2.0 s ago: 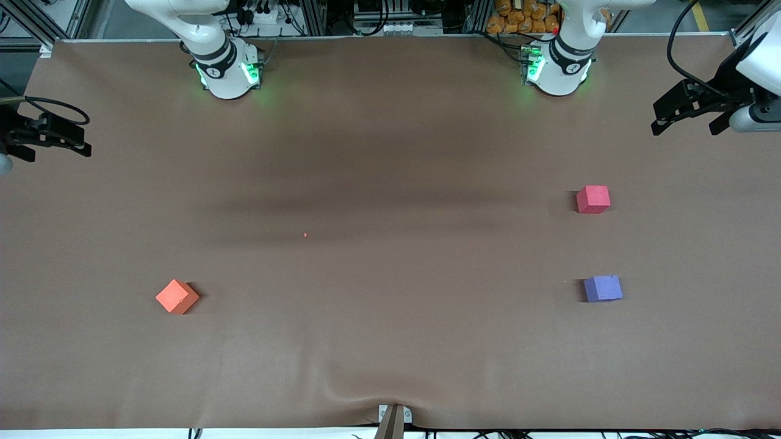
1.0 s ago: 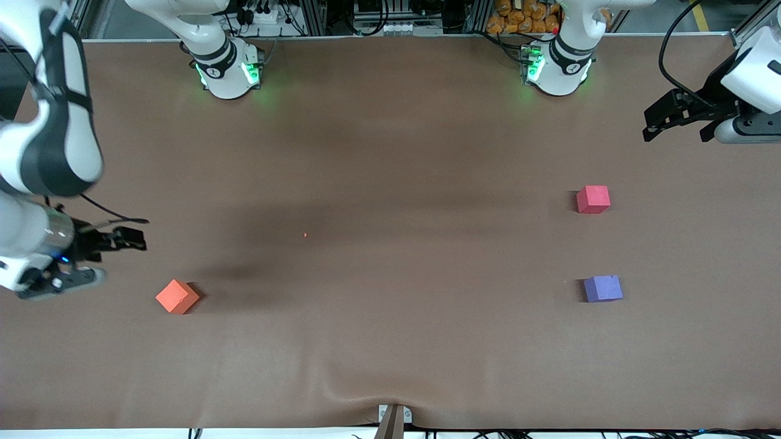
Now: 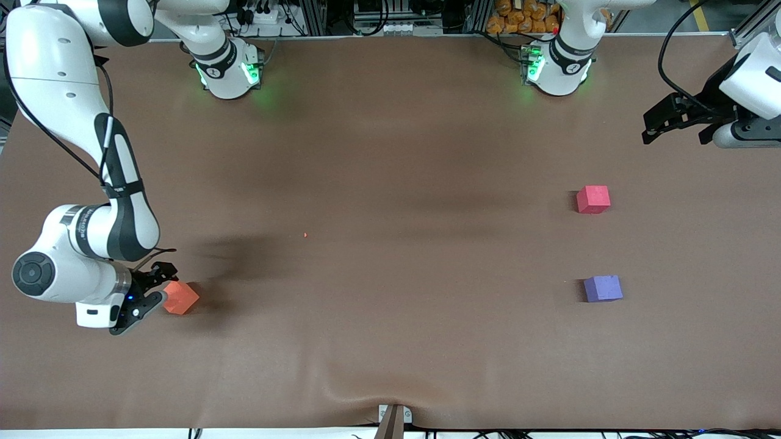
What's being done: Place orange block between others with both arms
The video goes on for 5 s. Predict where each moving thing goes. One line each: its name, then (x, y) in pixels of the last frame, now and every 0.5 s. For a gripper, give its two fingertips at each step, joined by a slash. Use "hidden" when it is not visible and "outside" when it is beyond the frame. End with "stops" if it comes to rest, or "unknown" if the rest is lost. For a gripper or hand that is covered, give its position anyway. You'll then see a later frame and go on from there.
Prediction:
orange block: (178, 298) (179, 298) (181, 299) (217, 300) (263, 293) (340, 258) (395, 225) (411, 214) (426, 204) stops
robot's left gripper: (646, 140)/(698, 139) (646, 143)/(698, 142) (642, 149)/(693, 148) (644, 149)/(695, 148) (647, 149)/(698, 148) (648, 148)/(700, 147) (646, 146)/(698, 145) (645, 141)/(696, 140) (633, 142)/(684, 141) (588, 146)/(637, 144) (508, 166)/(554, 161)
robot's right gripper: (144, 302)/(173, 279) (154, 306)/(182, 283) (162, 307)/(184, 286) (178, 311)/(193, 297) (251, 296)/(269, 287) (333, 256)/(353, 251) (387, 219)/(408, 217) (405, 208)/(428, 208) (407, 208)/(436, 207) (374, 220)/(408, 221) (289, 212)/(327, 216)

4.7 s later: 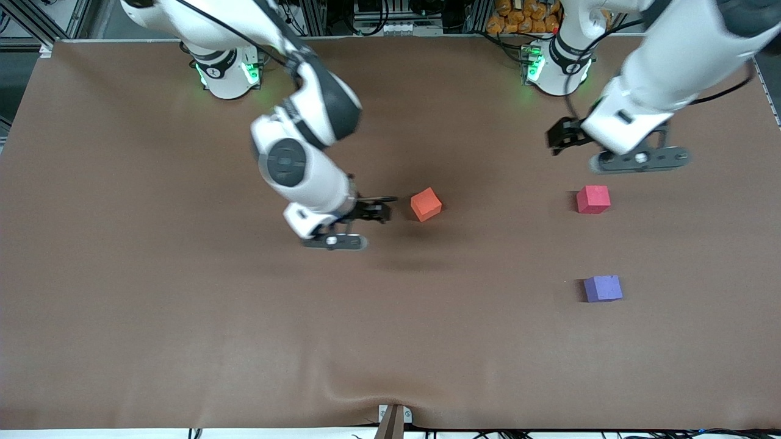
orange block: (426, 204) (426, 204) (426, 204) (426, 204) (428, 204) (431, 202) (431, 202) (436, 204) (456, 211) (476, 218) (502, 225)
robot's left gripper: (554, 152)/(602, 149) (474, 180)/(518, 173) (426, 197)/(464, 187) (400, 201)/(433, 188) (407, 209)/(437, 195) (413, 208)/(442, 194) (414, 208)/(442, 195) (415, 209)/(442, 195) (419, 210)/(436, 201) (439, 221)/(457, 214) (515, 222)/(536, 219)
robot's right gripper: (343, 218)/(380, 219) (235, 196)/(277, 200) (135, 169)/(181, 172) (54, 160)/(104, 160) (52, 159)/(102, 158) (60, 162)/(109, 161) (68, 170)/(115, 170) stops

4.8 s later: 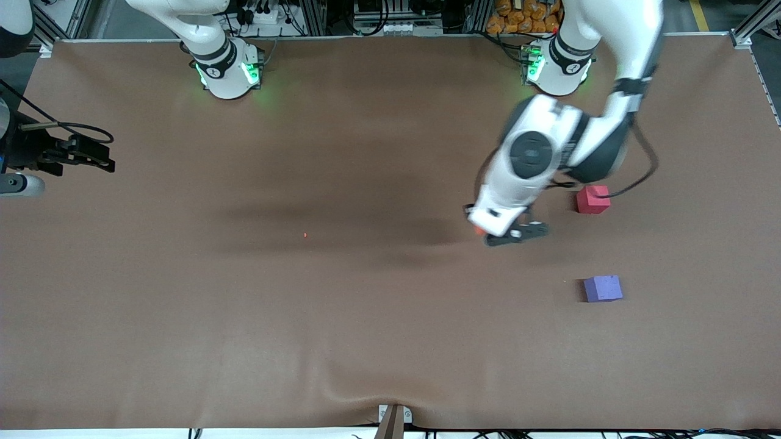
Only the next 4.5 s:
orange block: (488, 222) (525, 230) (561, 238) (598, 246) stops
robot's left gripper: (478, 219)/(499, 214) (566, 229)/(588, 229) (600, 239)/(620, 241) (595, 244)/(614, 246) (594, 247)/(613, 249) (590, 250)/(623, 253) (616, 250)/(656, 254) (637, 202)/(686, 203) (653, 148)/(705, 148) (662, 139)/(716, 138)
robot's right gripper: (64, 171)/(112, 167) (63, 171)/(111, 167) (64, 171)/(112, 167) (65, 171)/(113, 167) (64, 171)/(112, 167) (64, 165)/(112, 161) (57, 163)/(105, 160) (55, 162)/(103, 159) stops

